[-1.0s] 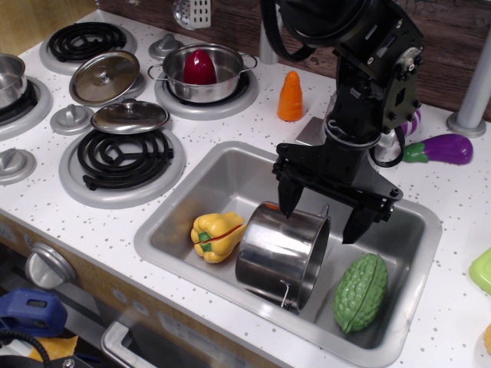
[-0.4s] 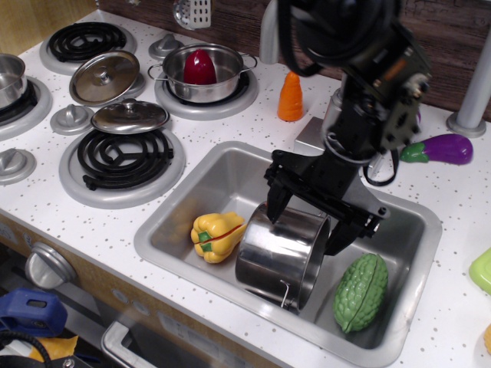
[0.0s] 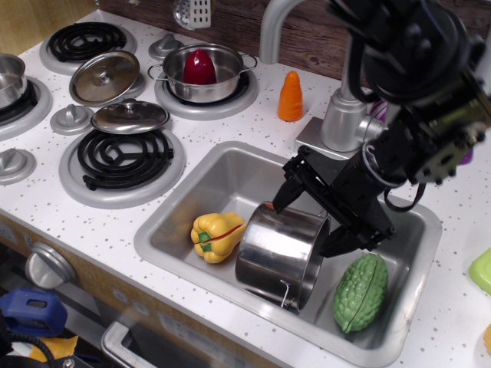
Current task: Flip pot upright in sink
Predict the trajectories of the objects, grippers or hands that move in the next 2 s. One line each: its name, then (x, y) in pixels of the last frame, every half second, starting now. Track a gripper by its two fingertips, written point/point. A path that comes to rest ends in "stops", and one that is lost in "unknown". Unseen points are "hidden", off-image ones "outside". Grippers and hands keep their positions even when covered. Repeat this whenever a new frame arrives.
tall steel pot: (282, 256) (281, 256) (275, 253) (268, 244) (286, 250)
black robot gripper: (275, 212)/(321, 255) (269, 213)/(307, 260) (259, 214)/(292, 248) (235, 211)/(249, 222) (239, 230)/(250, 237)

